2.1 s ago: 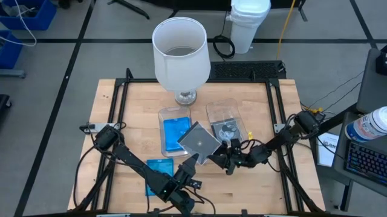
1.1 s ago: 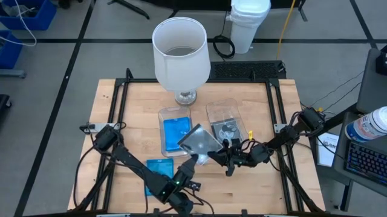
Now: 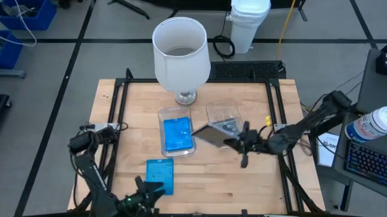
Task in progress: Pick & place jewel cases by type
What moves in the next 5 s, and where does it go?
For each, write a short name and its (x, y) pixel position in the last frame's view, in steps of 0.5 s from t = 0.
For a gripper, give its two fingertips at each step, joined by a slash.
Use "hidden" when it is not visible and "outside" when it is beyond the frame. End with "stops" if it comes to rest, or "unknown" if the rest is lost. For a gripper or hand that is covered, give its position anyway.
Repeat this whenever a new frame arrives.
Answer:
clear and black CD jewel case: (215, 136) (220, 134) (225, 132) (228, 131) (227, 132) stops
robot's left gripper: (166, 183)/(167, 190) (159, 183)/(159, 191) (159, 183)/(159, 191) (158, 183)/(158, 191) (158, 183)/(158, 192) (158, 183)/(158, 191) (158, 184)/(157, 192) (149, 188)/(148, 197) (148, 190)/(147, 198) (142, 191)/(142, 200) (146, 192)/(148, 201)
robot's right gripper: (223, 141)/(223, 140) (236, 122)/(236, 121) (238, 125)/(239, 124) (234, 130)/(235, 130) (235, 127)/(236, 126) (236, 128)/(239, 125) (232, 120)/(236, 117) (206, 181)/(204, 173) (190, 185)/(190, 183) (185, 180)/(185, 180) (184, 181)/(184, 181)

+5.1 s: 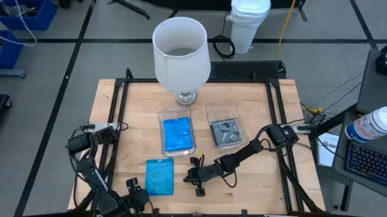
blue disc case: (160, 177) (160, 177) (160, 177) (160, 177) (161, 178) (162, 180) (164, 181) (164, 182) (165, 183) stops
robot's left gripper: (146, 191)/(148, 200) (143, 179)/(144, 188) (141, 149)/(145, 155) (144, 148)/(146, 152) (140, 167)/(140, 167) (149, 175)/(149, 175) (154, 173)/(154, 174) (155, 174)/(155, 175) (158, 175)/(158, 176) stops
robot's right gripper: (183, 181)/(183, 181) (183, 184)/(182, 184) (179, 191)/(179, 191) (178, 194)/(178, 193) (177, 182)/(177, 182) stops

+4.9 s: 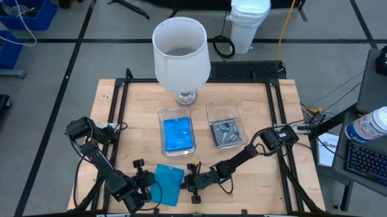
blue disc case: (167, 184) (167, 186) (169, 190) (169, 193) (169, 193) (169, 192) (169, 192) (170, 193) (169, 193) (167, 192) (164, 188)
robot's left gripper: (159, 175)/(159, 175) (161, 175)/(162, 176) (170, 180)/(170, 181) (174, 182)/(174, 183) (159, 204)/(158, 205) (156, 199)/(155, 206) (159, 197)/(157, 204) (161, 195)/(159, 202) (166, 189)/(165, 195) (164, 192)/(163, 197) (157, 190)/(157, 190)
robot's right gripper: (179, 180)/(179, 180) (182, 183)/(182, 183) (182, 181)/(182, 181) (181, 182)/(181, 182) (181, 182)/(181, 182) (182, 184)/(182, 184) (182, 184)/(182, 184) (182, 185)/(182, 185) (182, 188)/(182, 187) (181, 187)/(181, 187) (181, 190)/(180, 190)

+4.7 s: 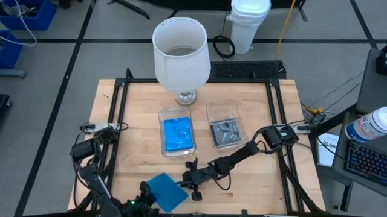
blue disc case: (166, 192) (163, 186) (163, 186) (165, 185) (167, 182) (167, 180) (166, 180) (165, 179) (172, 186) (182, 198) (192, 194)
robot's left gripper: (160, 194)/(160, 196) (156, 187)/(156, 188) (156, 186)/(156, 187) (157, 184)/(157, 185) (161, 183)/(161, 184) (164, 183)/(164, 184) (162, 184)/(162, 186) (153, 188)/(152, 196) (144, 197)/(143, 205) (149, 192)/(150, 200) (165, 185)/(166, 196)
robot's right gripper: (181, 187)/(181, 187) (183, 187)/(182, 184) (184, 186)/(184, 174) (181, 191)/(181, 179) (181, 190)/(180, 184) (179, 187)/(179, 182) (179, 181)/(179, 179) (179, 178)/(179, 177) (182, 182)/(183, 181) (199, 197)/(199, 196) (210, 194)/(210, 193)

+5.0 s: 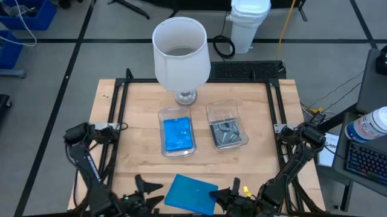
blue disc case: (192, 194) (192, 197) (191, 198) (191, 197) (192, 195) (198, 181) (201, 165) (204, 155) (204, 153) (204, 152) (203, 149)
robot's left gripper: (164, 186)/(165, 196) (177, 191)/(175, 207) (179, 196)/(178, 201) (179, 196)/(178, 199) (179, 195)/(178, 197) (185, 181)/(185, 182) (189, 162)/(190, 163) (192, 157)/(192, 158) (191, 155)/(191, 156) (192, 154)/(192, 155) (192, 152)/(192, 153)
robot's right gripper: (209, 194)/(210, 193) (209, 197)/(209, 196) (208, 195)/(208, 194) (208, 195)/(208, 193) (212, 198)/(216, 187) (218, 190)/(225, 179) (218, 189)/(225, 179) (209, 172)/(214, 165) (208, 166)/(212, 161) (231, 190)/(230, 184) (218, 171)/(216, 165)

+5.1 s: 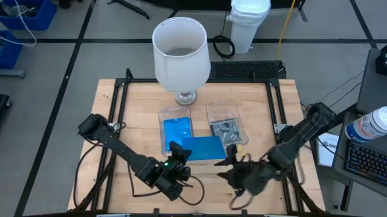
blue disc case: (203, 148) (204, 142) (202, 144) (202, 144) (217, 134) (232, 124) (231, 125) (207, 131) (189, 126) (183, 125) (180, 130)
robot's left gripper: (193, 149)/(193, 151) (194, 144)/(195, 145) (195, 145)/(195, 146) (196, 147)/(196, 148) (191, 156)/(191, 162) (180, 174)/(180, 185) (177, 179)/(177, 189) (176, 181)/(176, 191) (170, 183)/(170, 191) (167, 182)/(167, 188) (167, 182)/(167, 187)
robot's right gripper: (216, 171)/(214, 164) (208, 157)/(209, 148) (206, 152)/(207, 143) (207, 149)/(207, 148) (211, 154)/(211, 154) (237, 128)/(237, 128) (241, 122)/(241, 122) (214, 130)/(214, 130) (194, 125)/(194, 125) (183, 125)/(183, 125) (184, 128)/(184, 128)

